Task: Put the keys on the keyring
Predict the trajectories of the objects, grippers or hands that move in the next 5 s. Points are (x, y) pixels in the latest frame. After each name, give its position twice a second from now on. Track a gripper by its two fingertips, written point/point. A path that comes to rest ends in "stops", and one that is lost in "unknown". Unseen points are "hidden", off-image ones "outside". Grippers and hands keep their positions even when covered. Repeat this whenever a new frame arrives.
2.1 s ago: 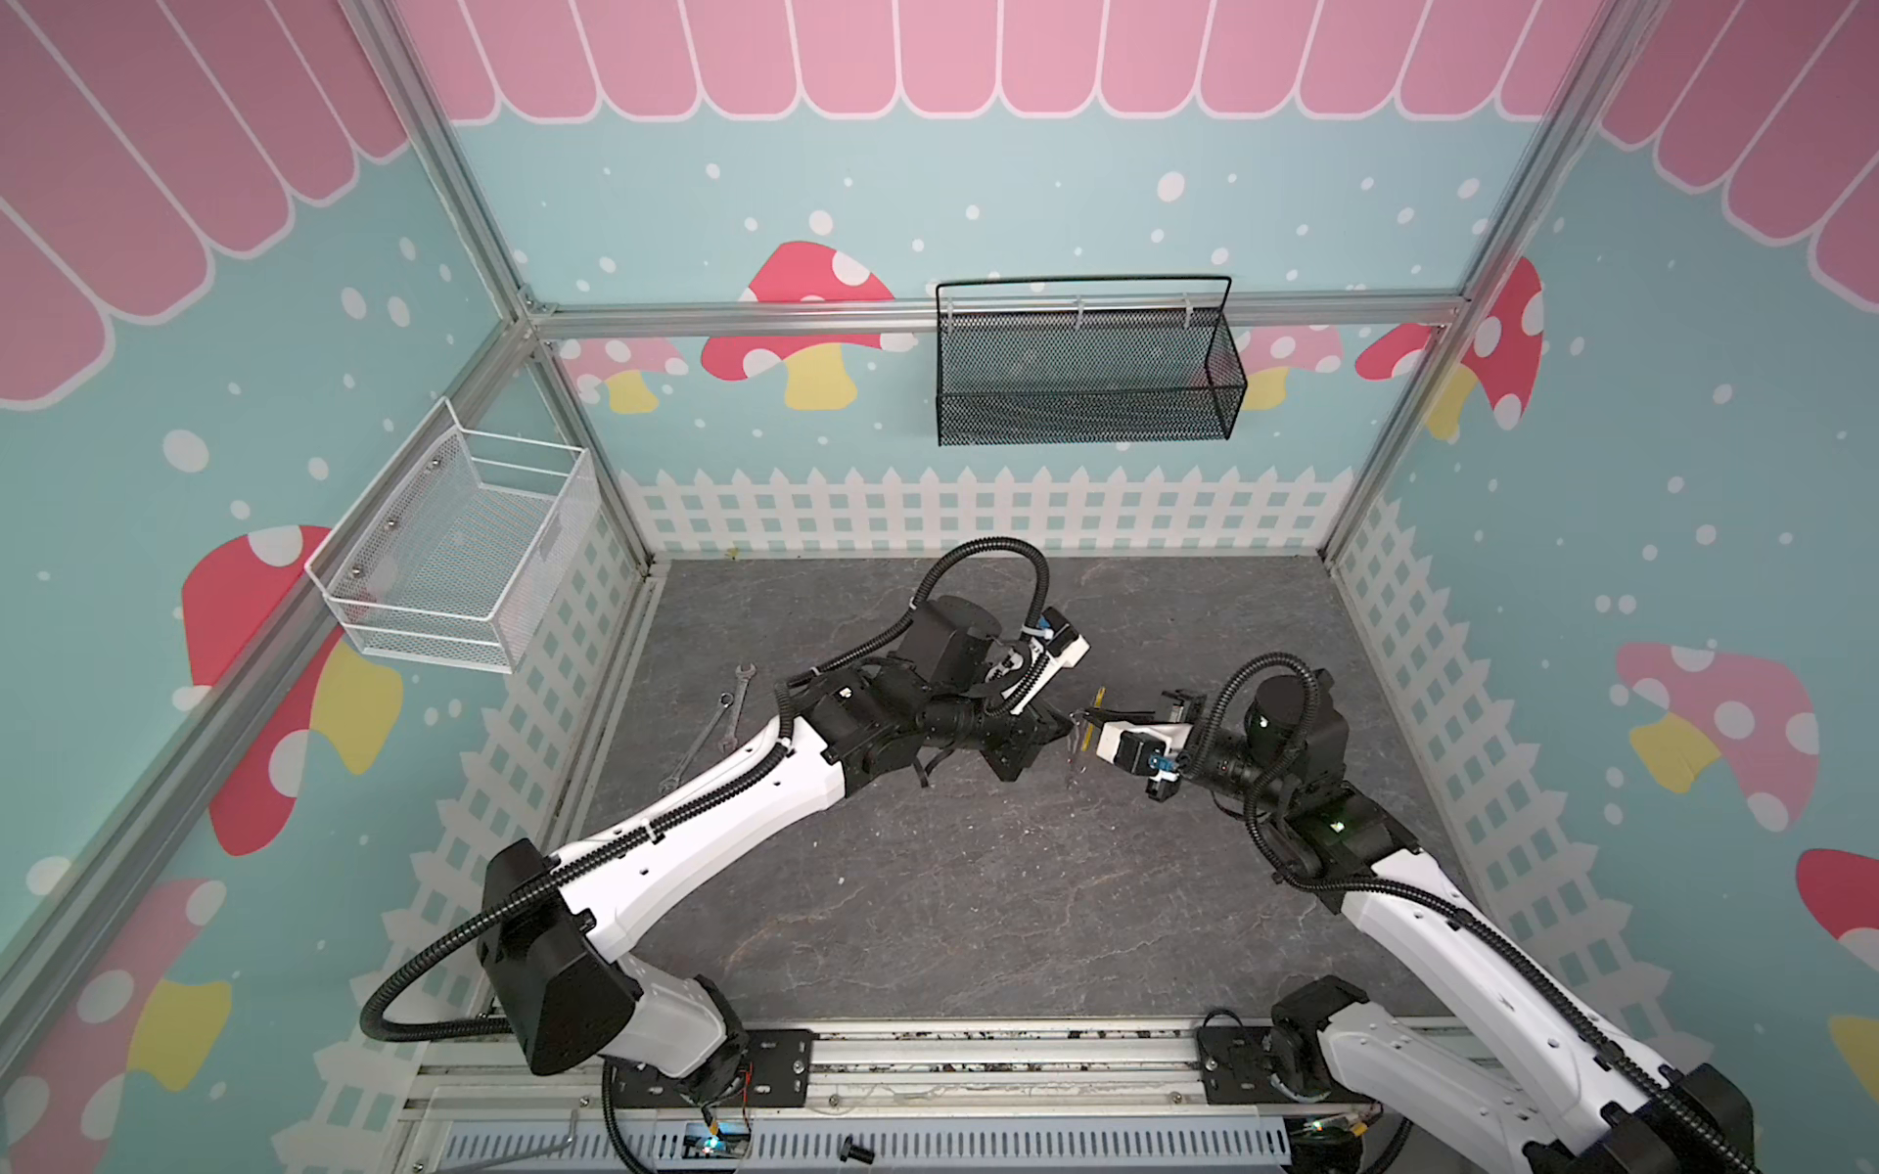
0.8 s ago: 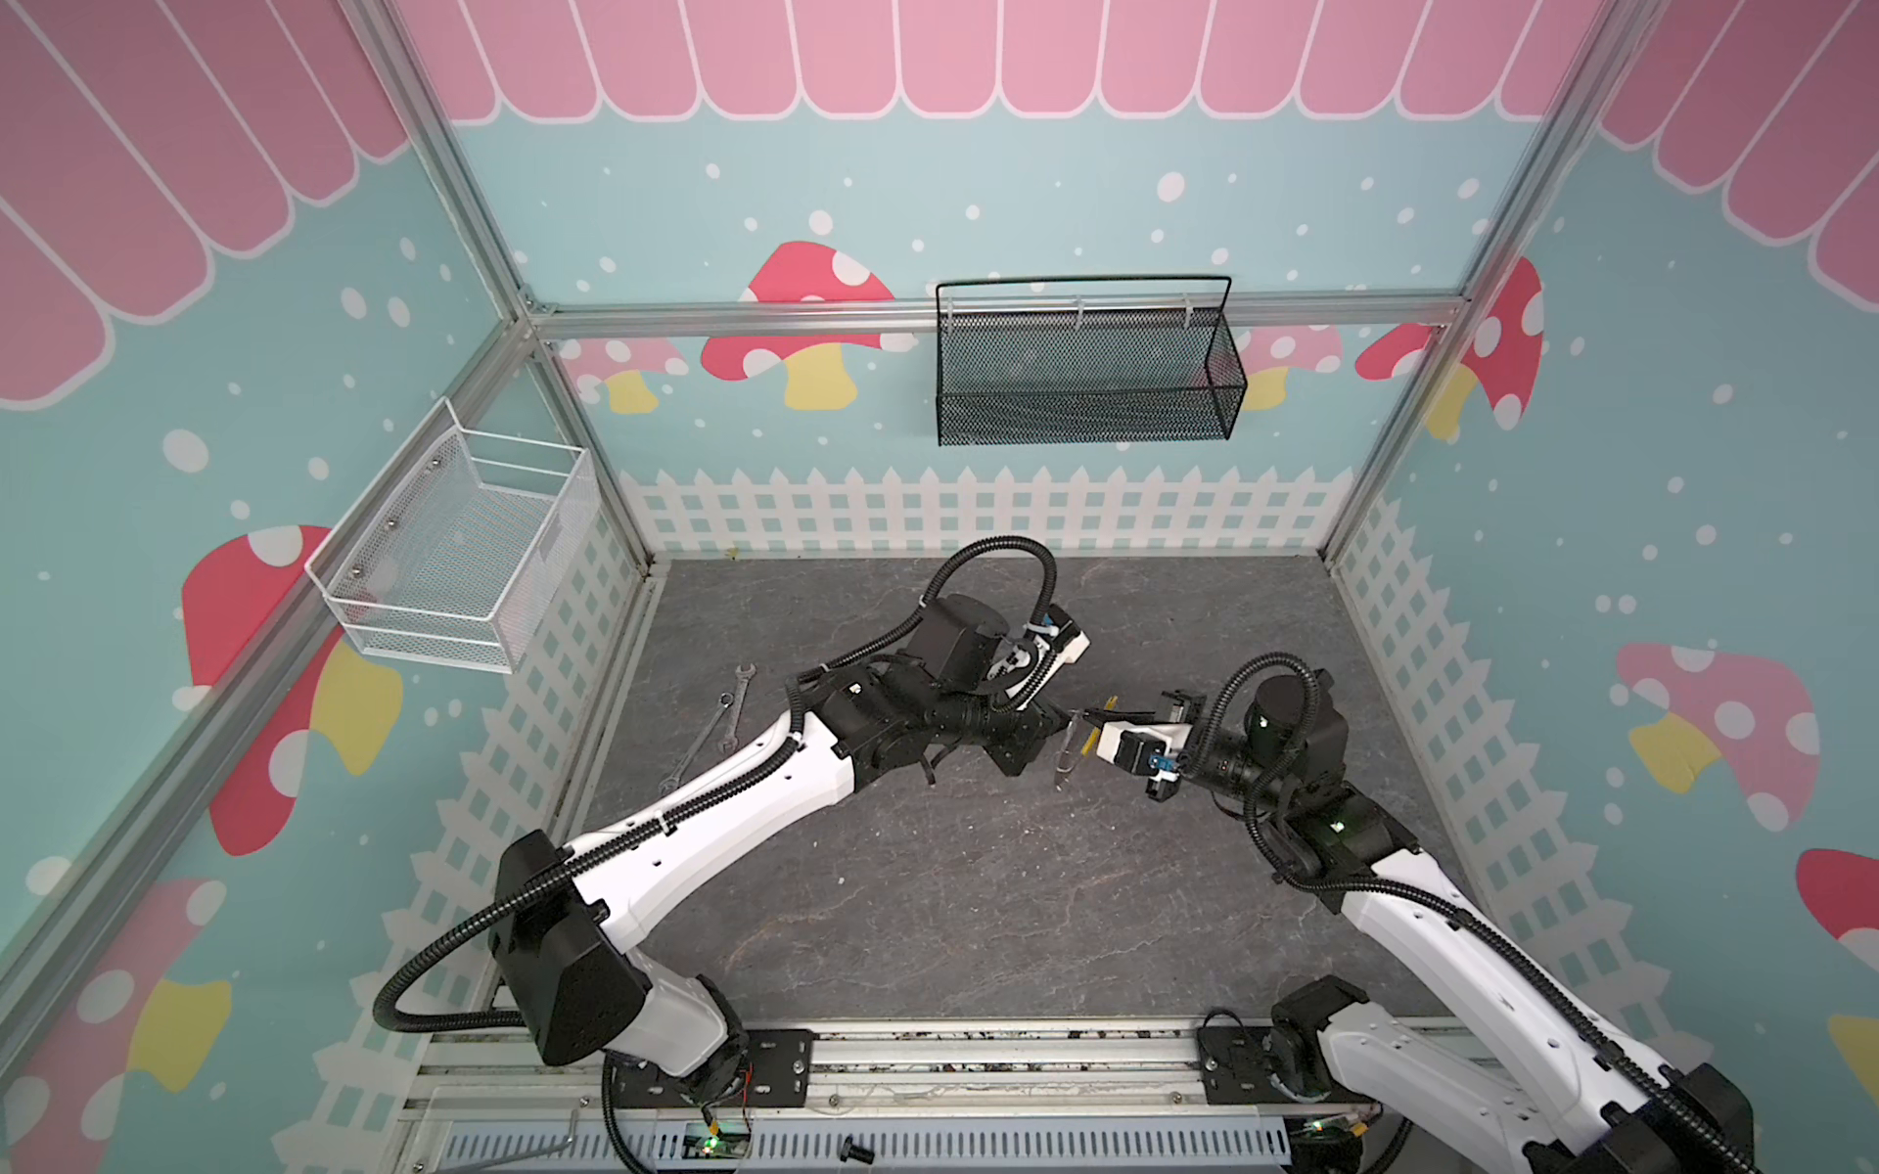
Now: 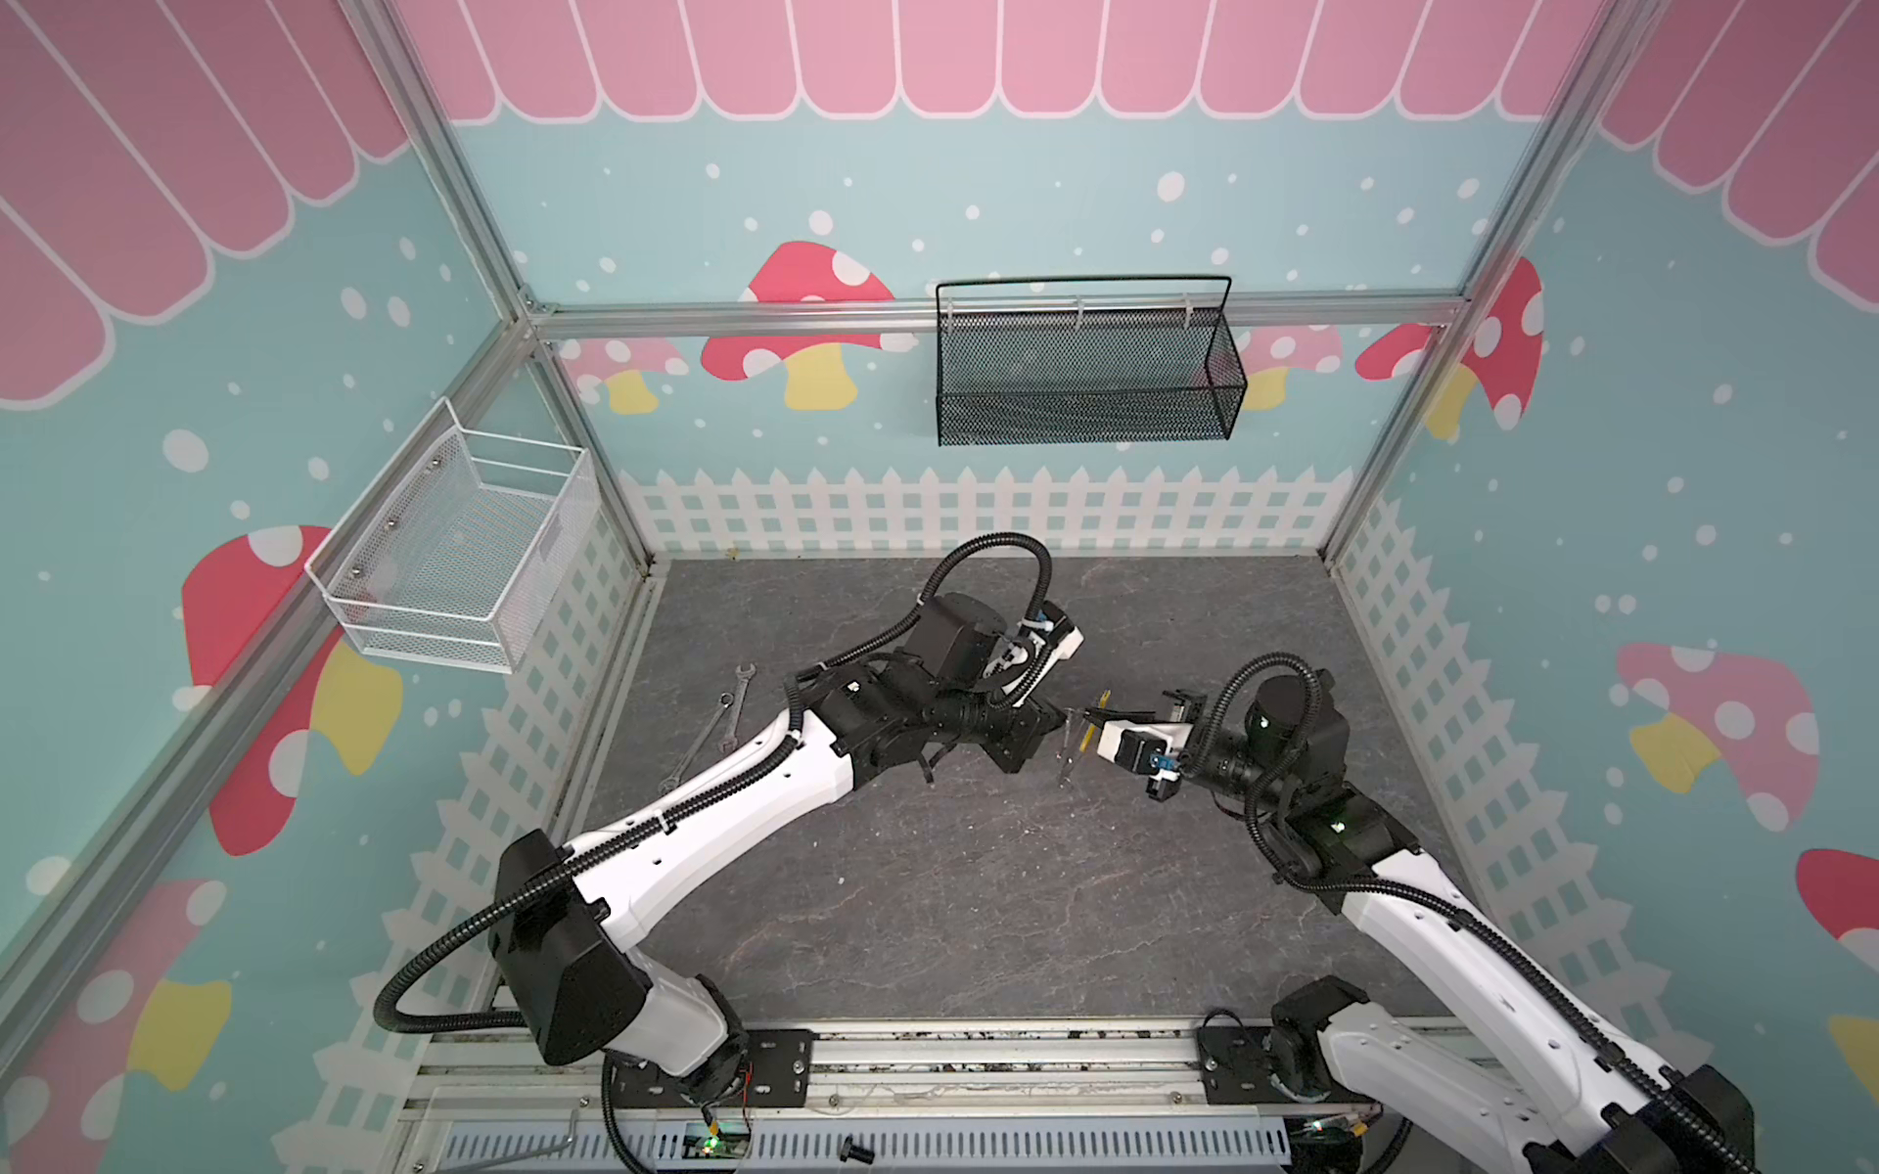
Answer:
keyring with yellow sleeve: (1092, 725) (1104, 721) (1116, 717) (1127, 726) (1125, 718) (1115, 714) (1112, 717) (1125, 720) (1141, 726) stops
silver key: (1066, 763) (1076, 762) (1087, 760) (1087, 758) (1097, 771) (1116, 770) stops
pink-headed key: hidden hidden hidden (971, 851) (985, 836) (1005, 824) (1019, 817) (1021, 812) (1017, 819) stops
robot's left gripper: (1060, 718)/(1061, 718) (1023, 773)/(1024, 773) (993, 816)/(993, 817) (950, 845)/(950, 846) (982, 828)/(983, 829) (1003, 812)/(1004, 813) (995, 801)/(1009, 814) (996, 797)/(1012, 813) (997, 795)/(1001, 821) (1024, 789)/(1020, 815) (1025, 797)/(1018, 822)
robot's right gripper: (1086, 712)/(1086, 711) (1097, 700)/(1097, 700) (1106, 707)/(1106, 707) (1110, 711)/(1110, 711) (1116, 715)/(1116, 714) (1121, 713)/(1121, 713) (1123, 715)/(1123, 715) stops

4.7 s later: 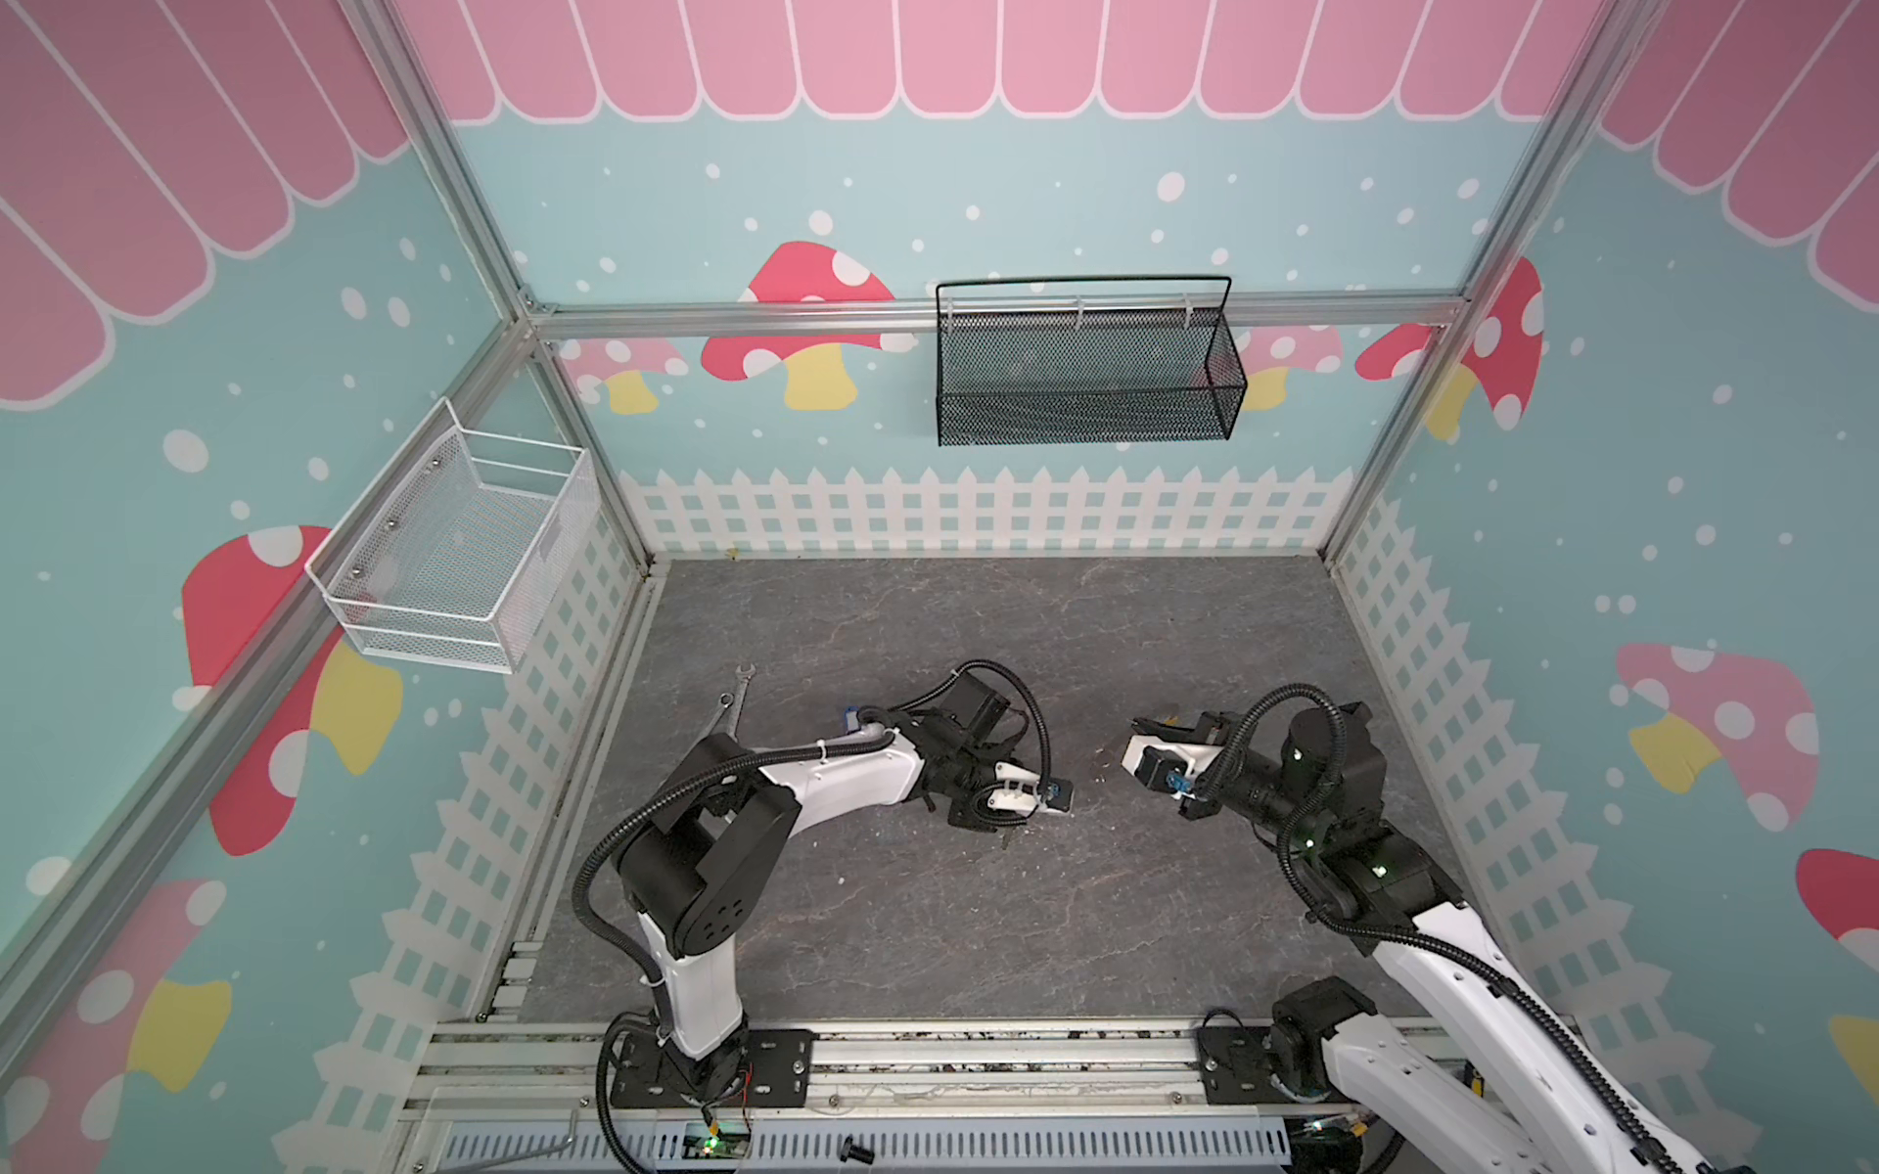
robot's left gripper: (1025, 794)/(1020, 820) (1026, 799)/(1020, 824) (1024, 799)/(1018, 823) (1025, 802)/(1019, 826) (1025, 806)/(1019, 830) (1030, 810)/(1024, 830) (1026, 829)/(1025, 829) (1017, 844)/(1017, 845) (1021, 807)/(1033, 830) (1016, 793)/(1044, 817) (991, 777)/(1023, 790)

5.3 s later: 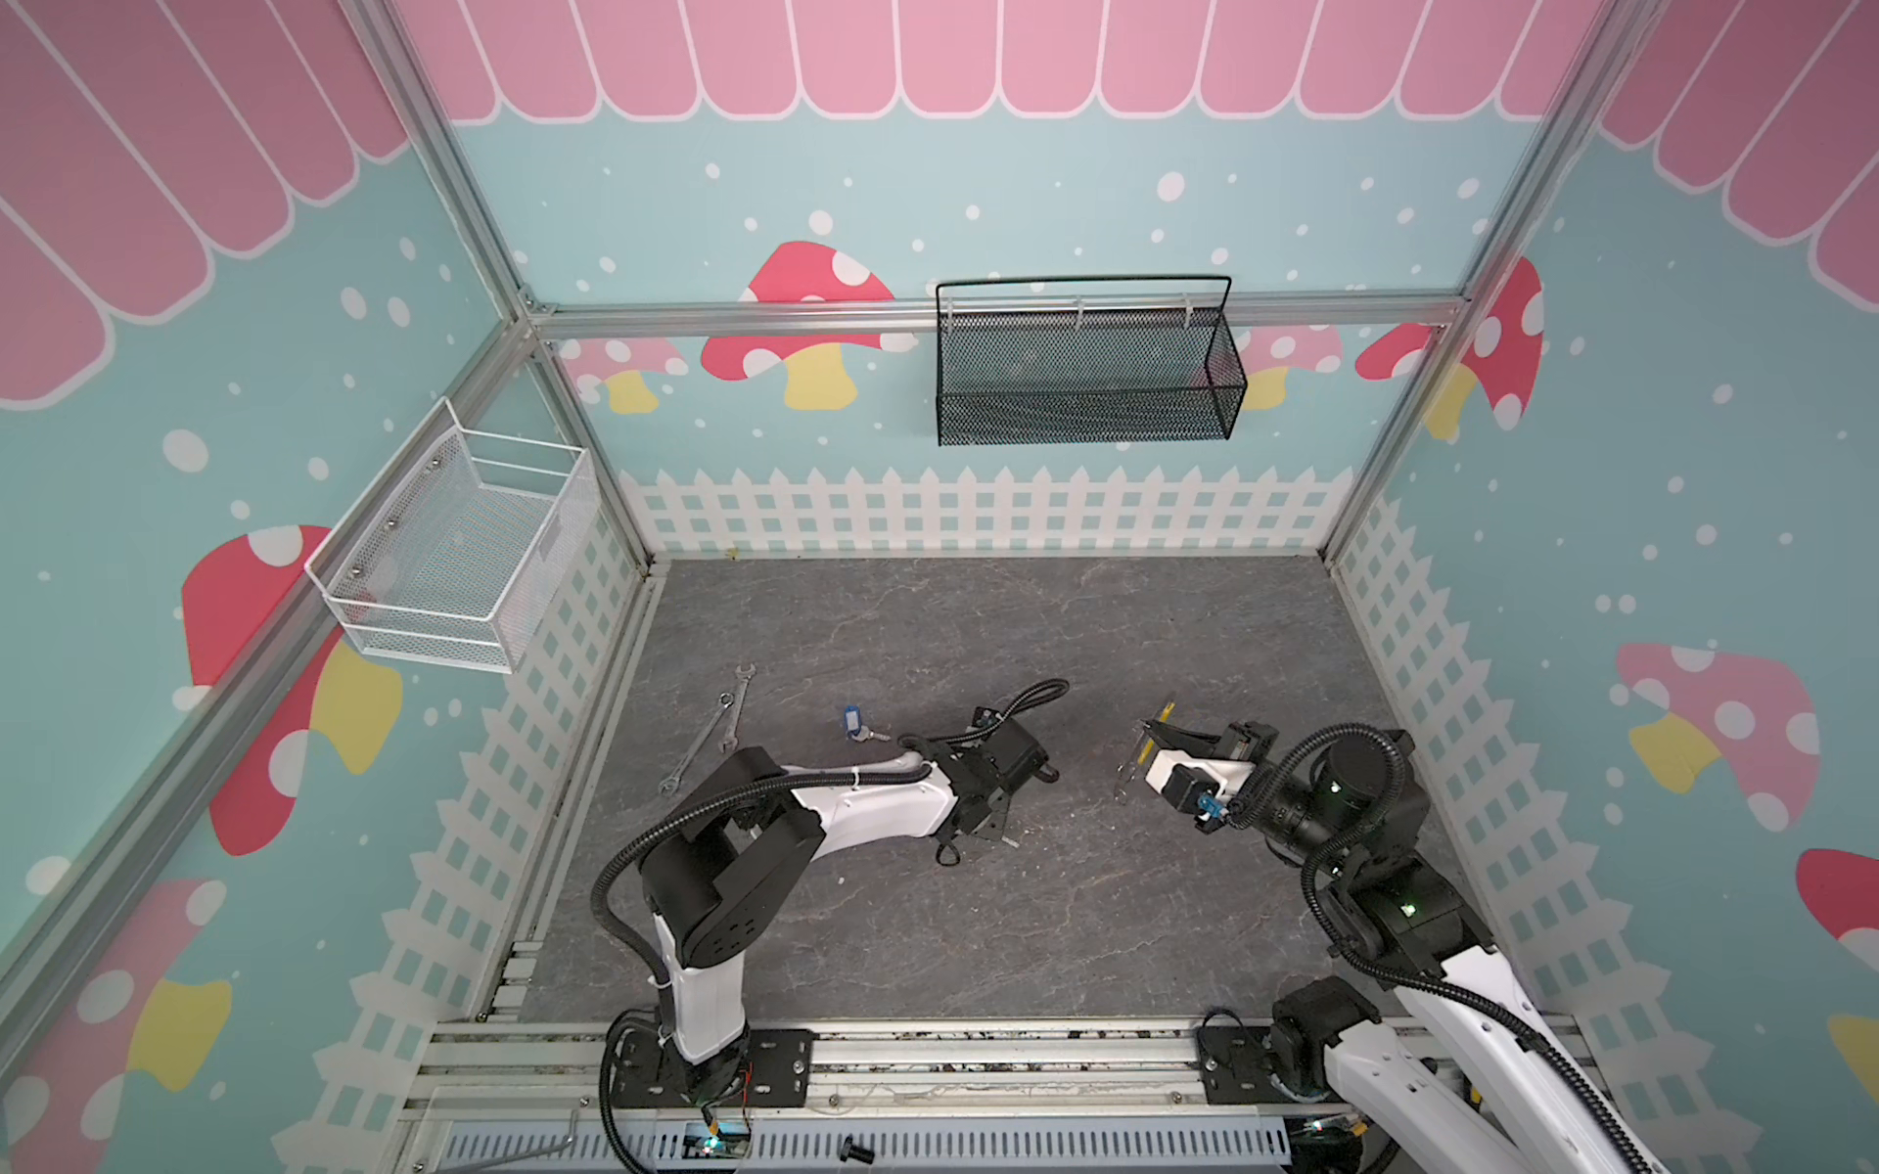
keyring with yellow sleeve: (1154, 740) (1148, 737) (1139, 735) (1132, 734) (1129, 734) (1128, 734) (1132, 734) (1128, 736) (1111, 745) (1095, 745) (1096, 740)
silver key: (1124, 784) (1130, 787) (1130, 792) (1133, 795) (1136, 795) (1136, 795) (1134, 795) (1124, 795) (1105, 802) (1089, 801) (1087, 791)
pink-headed key: (998, 834) (995, 834) hidden hidden hidden hidden (1011, 832) (1009, 810) (1040, 776) (1069, 743) (1077, 743)
robot's left gripper: (950, 798)/(986, 806) (958, 781)/(987, 803) (976, 814)/(996, 842) (980, 815)/(994, 838) (984, 817)/(996, 836) (986, 820)/(993, 831) (989, 824)/(990, 824) (997, 809)/(998, 810) (1037, 765)/(1037, 765) (1064, 734)/(1064, 735) (1076, 735)/(1076, 736)
robot's right gripper: (1146, 723)/(1146, 723) (1146, 727)/(1146, 727) (1145, 728)/(1145, 728) (1145, 728)/(1145, 728) (1144, 728)/(1144, 728) (1144, 728)/(1144, 728) (1144, 728)/(1144, 728) (1143, 729)/(1143, 729) (1114, 748)/(1114, 748) (1105, 741)/(1105, 741) (1103, 730)/(1103, 730)

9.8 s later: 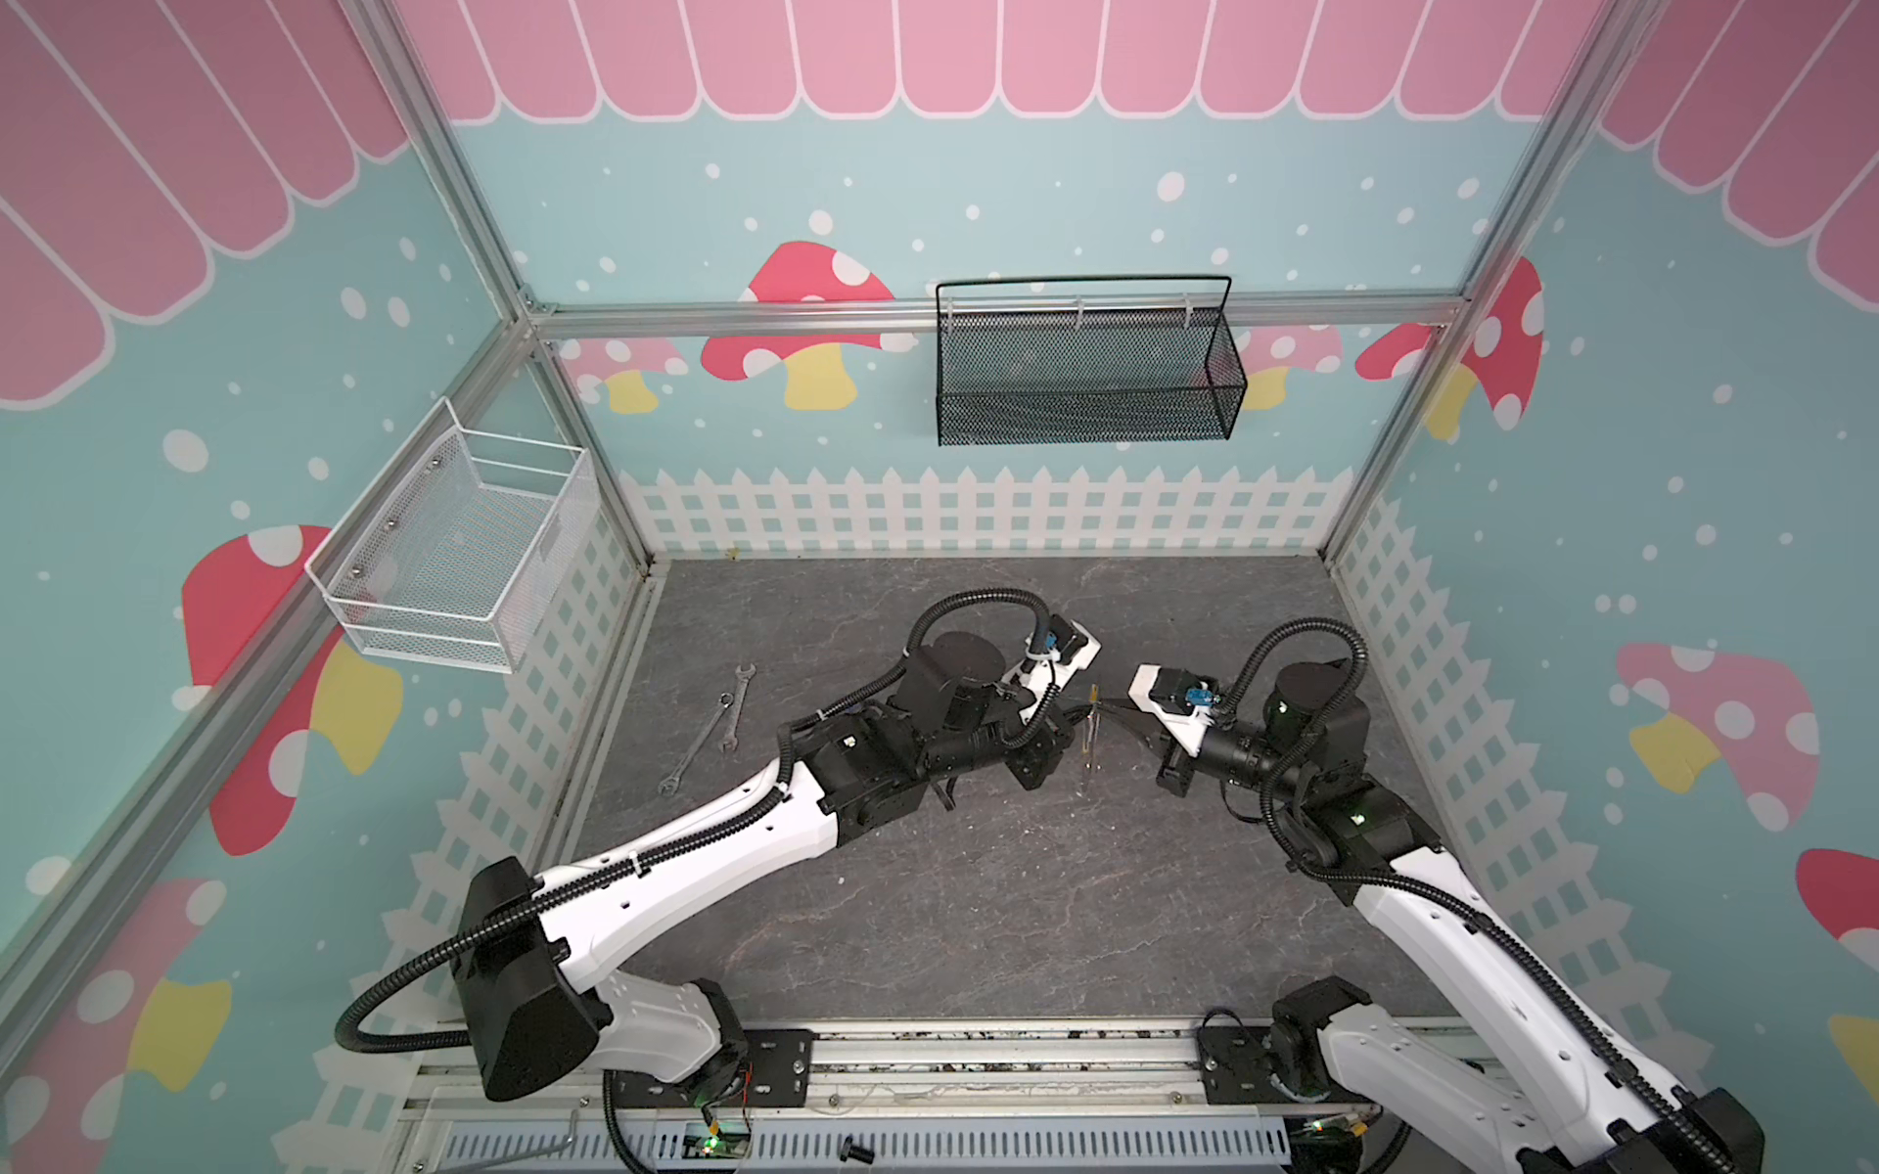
robot's left gripper: (1089, 708)/(1089, 708) (1086, 704)/(1087, 705) (1082, 706)/(1083, 706) (1079, 704)/(1080, 705) (1071, 704)/(1072, 704) (1076, 709)/(1076, 709) (1037, 732)/(1058, 760) (1045, 698)/(1058, 723) (1070, 723)/(1076, 741) (1077, 733)/(1077, 734) (1079, 704)/(1079, 705)

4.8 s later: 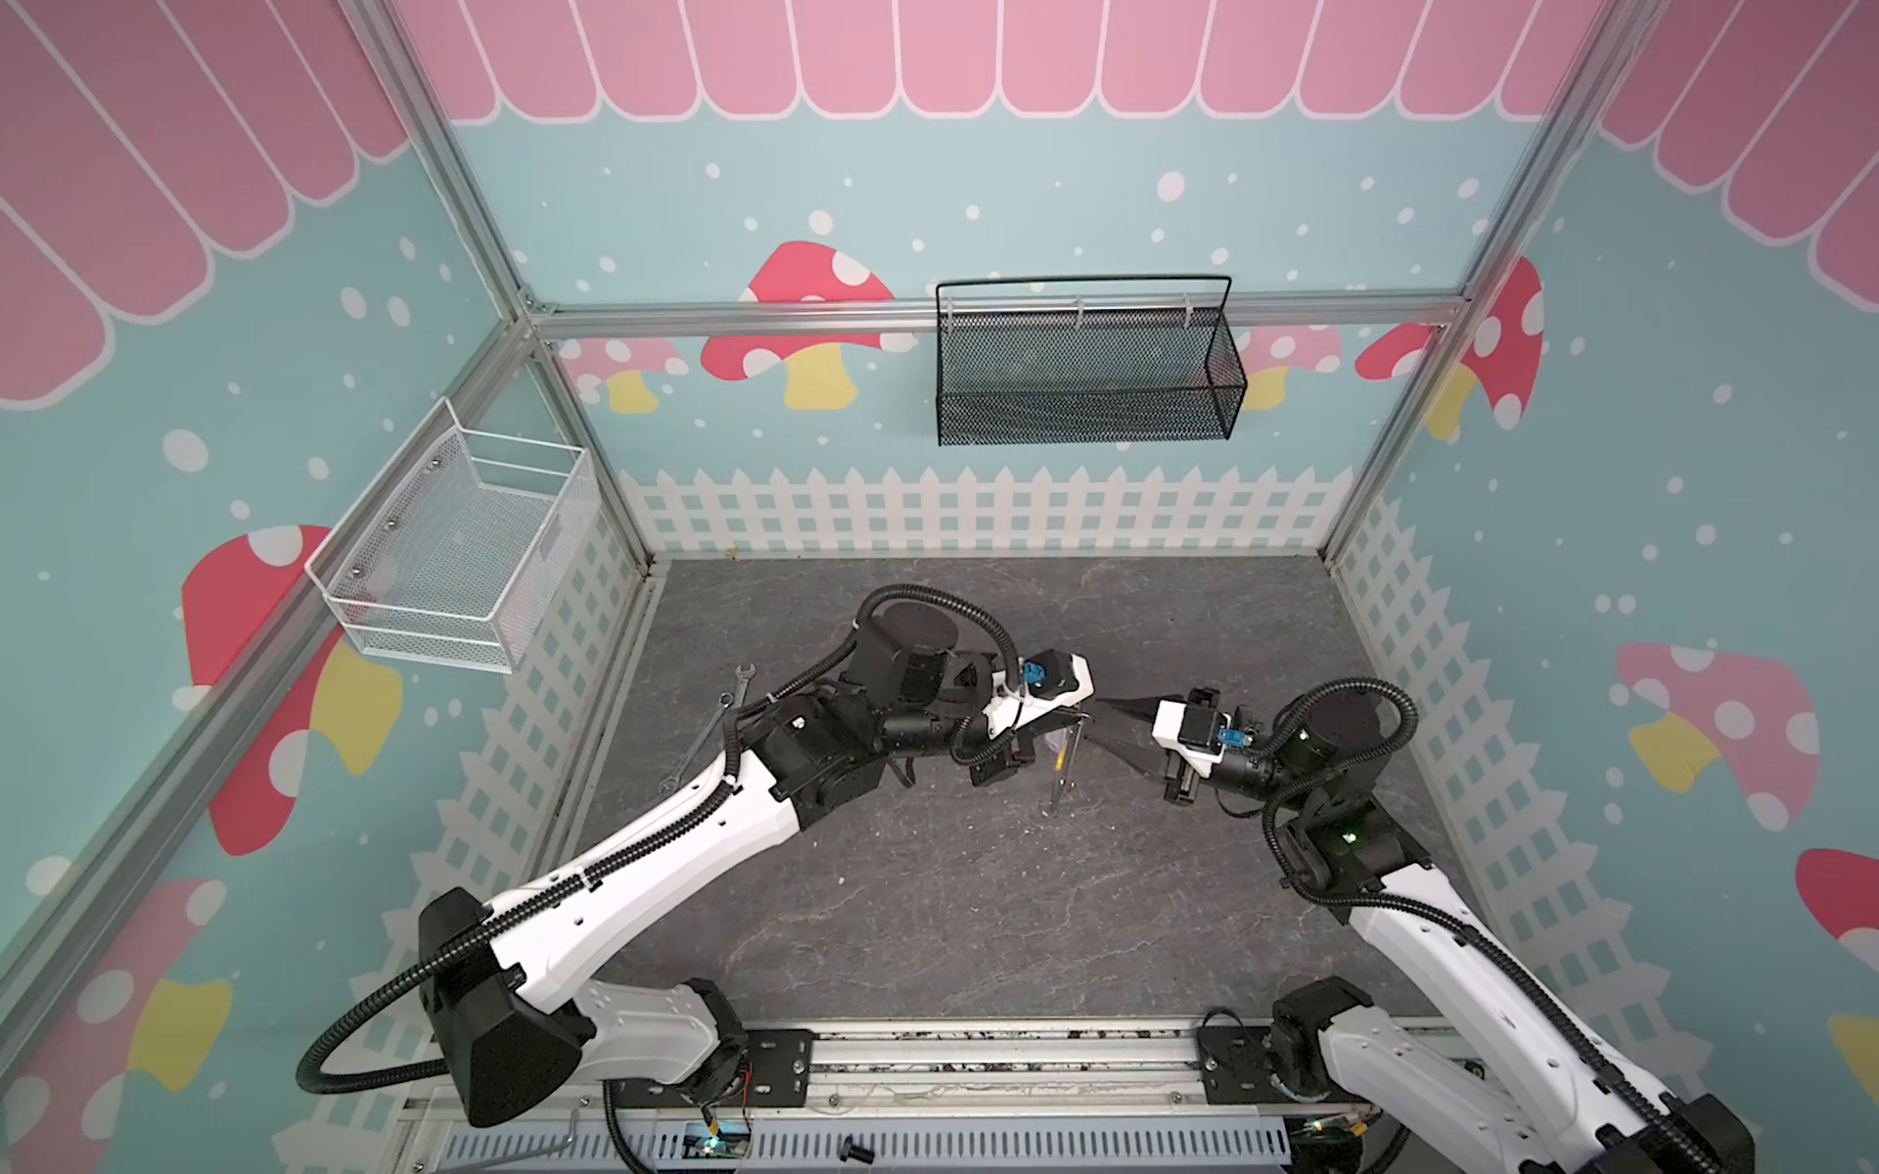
silver key: (1057, 798) (1055, 788) (1067, 777) (1072, 776) (1082, 776) (1110, 771) (1090, 774) (1045, 782) stops

